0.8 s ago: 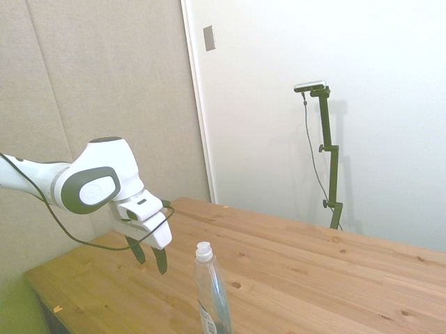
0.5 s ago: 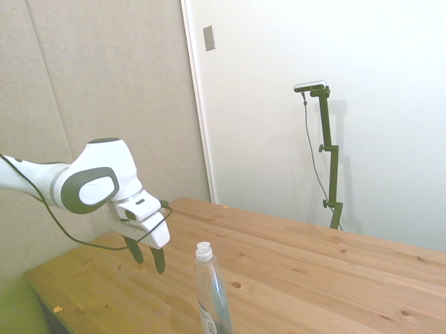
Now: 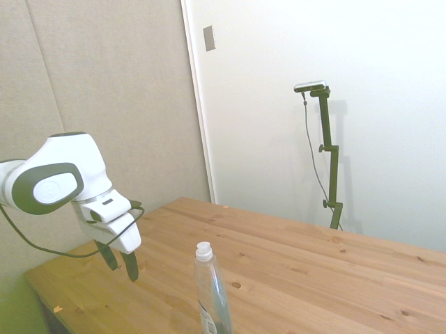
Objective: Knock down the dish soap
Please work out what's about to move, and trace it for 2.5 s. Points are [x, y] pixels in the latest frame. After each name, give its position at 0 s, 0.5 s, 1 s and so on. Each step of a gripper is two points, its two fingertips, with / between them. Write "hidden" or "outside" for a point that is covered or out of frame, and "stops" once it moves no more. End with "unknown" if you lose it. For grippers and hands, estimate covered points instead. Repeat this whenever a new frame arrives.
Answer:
clear dish soap bottle: [214, 299] [214, 299] [214, 299] [219, 299] [240, 299] [264, 299]
gripper: [135, 272]/[117, 262] [142, 280]/[128, 268] [159, 296]/[152, 288] [204, 290]/[203, 289] [251, 273]/[251, 273] [277, 268]/[277, 268]

